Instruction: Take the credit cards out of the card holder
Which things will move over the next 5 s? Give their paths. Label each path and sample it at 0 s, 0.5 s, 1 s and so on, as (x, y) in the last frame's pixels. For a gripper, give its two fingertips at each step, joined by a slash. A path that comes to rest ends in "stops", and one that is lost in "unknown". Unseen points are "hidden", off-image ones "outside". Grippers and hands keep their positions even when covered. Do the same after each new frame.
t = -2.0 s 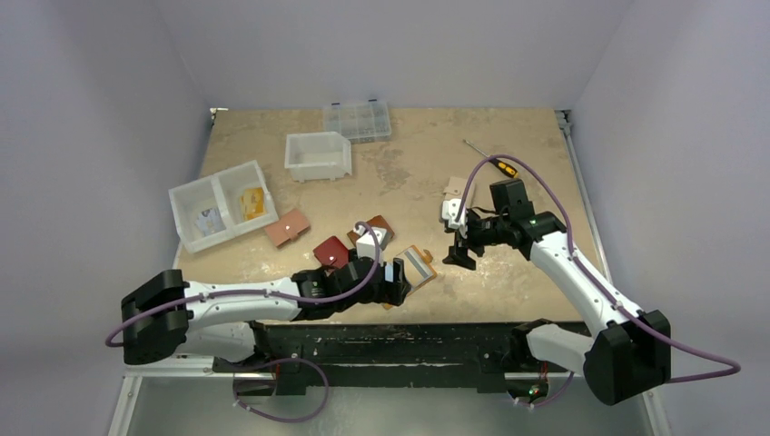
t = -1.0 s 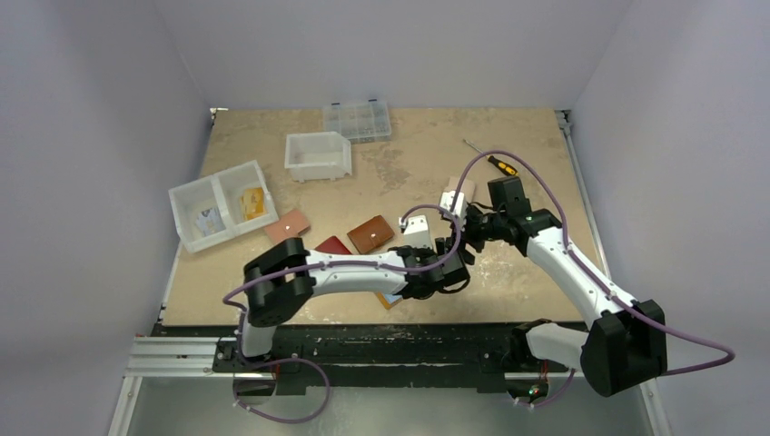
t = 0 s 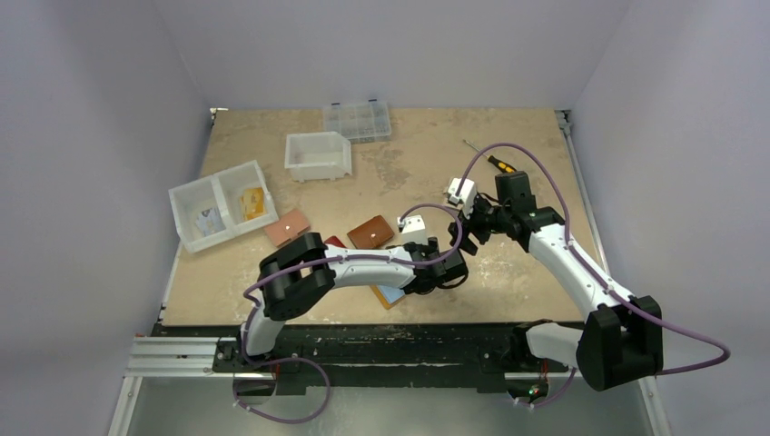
robot's left gripper: (401, 271)/(427, 266) (401, 272)/(420, 267) (395, 278)/(405, 276) (395, 277)/(398, 276) (397, 276)/(398, 276) (397, 276)/(398, 276) (397, 277)/(399, 277) (395, 280)/(405, 279) (398, 287)/(413, 289) stops
robot's right gripper: (451, 242)/(462, 218) (451, 242)/(462, 218) (449, 247)/(458, 223) (435, 261)/(436, 253) (422, 276)/(422, 274) (423, 272)/(424, 271) (420, 277)/(420, 275) (414, 280)/(414, 279) (409, 279)/(409, 276) (405, 280)/(405, 278) (404, 287)/(404, 285)

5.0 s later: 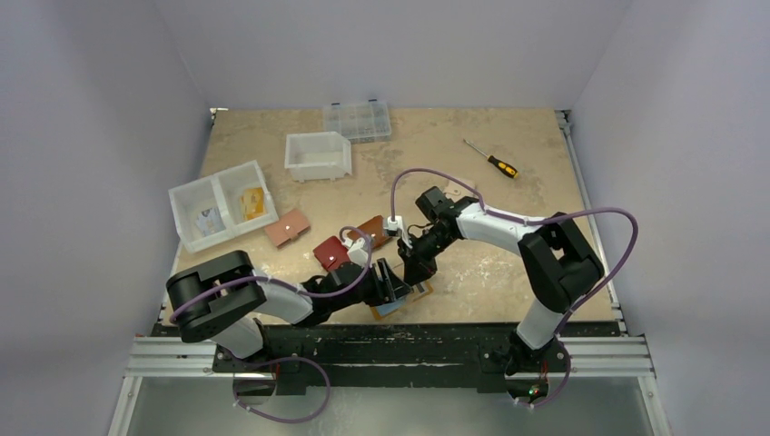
orange card holder: (397, 290) (397, 290) (397, 290) (398, 281) (399, 273) stops
gold credit card: hidden (410, 284) (410, 284) (410, 279) (410, 274) stops
robot's left gripper: (399, 290)/(412, 288) (386, 291)/(398, 288) (378, 291)/(386, 288) (384, 285)/(386, 285) (399, 275)/(400, 275) (400, 273)/(401, 274) (403, 275)/(404, 276) (405, 275)/(406, 276) (408, 276)/(409, 277) (402, 271)/(403, 272) (402, 273)/(403, 274)
robot's right gripper: (404, 287)/(404, 285) (404, 281)/(404, 277) (405, 278)/(404, 274) (411, 273)/(410, 264) (418, 266)/(417, 253) (420, 276)/(418, 263) (419, 280)/(417, 272) stops

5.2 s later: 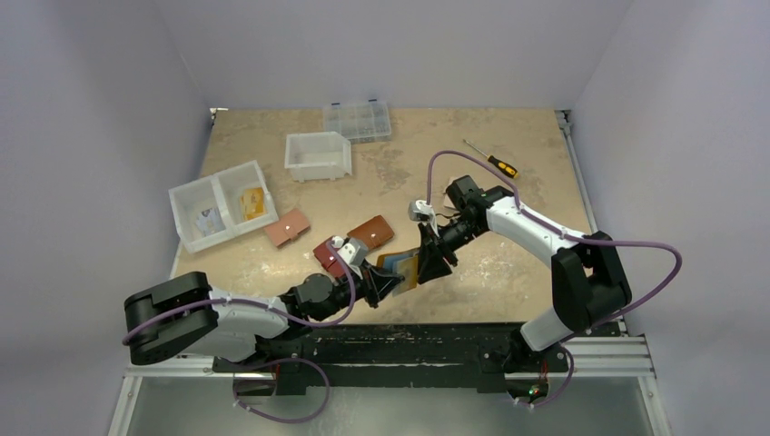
robot's left gripper: (403, 274)/(404, 275) (401, 272)/(405, 276) (391, 272)/(397, 278) (393, 276)/(397, 279) (393, 276)/(397, 278) (390, 275)/(391, 275) (380, 278)/(385, 281) (376, 275)/(389, 284) (389, 281)/(400, 288) (402, 284)/(403, 285) (388, 290)/(390, 290)

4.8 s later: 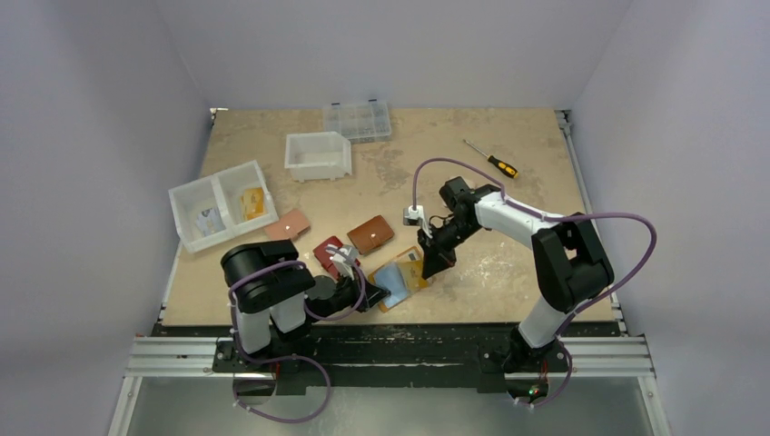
gold credit card: (414, 272) (416, 261) (417, 260) (417, 260) (417, 260) (418, 261) (420, 261) (405, 259) (343, 210) (280, 197) (252, 199)
robot's left gripper: (388, 290)/(390, 291) (384, 287)/(390, 289) (368, 264)/(386, 268) (339, 255)/(368, 259) (371, 262)/(397, 271) (396, 260)/(414, 273) (418, 266)/(419, 267) (399, 262)/(400, 263) (338, 216)/(339, 216) (278, 195)/(280, 195) (244, 192)/(245, 192)
robot's right gripper: (423, 275)/(423, 275) (425, 264)/(425, 264) (427, 262)/(427, 262) (427, 262)/(427, 262) (428, 261)/(428, 261) (427, 263)/(427, 263) (429, 263)/(429, 263) (433, 269)/(433, 248) (439, 252)/(443, 230) stops

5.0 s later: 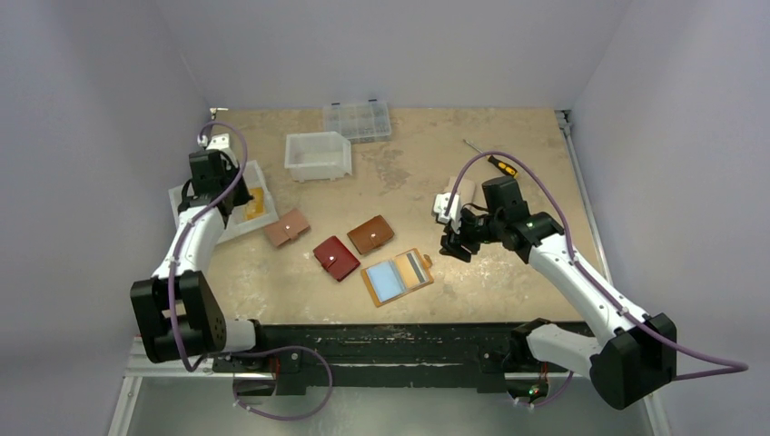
robot's left gripper: (244, 192)/(245, 192) (255, 200)/(257, 199) (246, 201)/(252, 199) (205, 172)/(236, 159) (283, 203)/(309, 199) (314, 223)/(342, 226) (311, 219)/(339, 223) (303, 214)/(333, 218) (289, 197)/(320, 197) (277, 195)/(311, 194) (271, 200)/(306, 201)
robot's right gripper: (440, 251)/(444, 231) (440, 252)/(444, 232) (440, 252)/(443, 232) (439, 252)/(443, 233) (441, 254)/(444, 233) (456, 245)/(461, 226) (484, 226)/(498, 205) (497, 208)/(527, 183) (502, 187)/(538, 169) (502, 189)/(538, 173) (502, 191)/(540, 177)

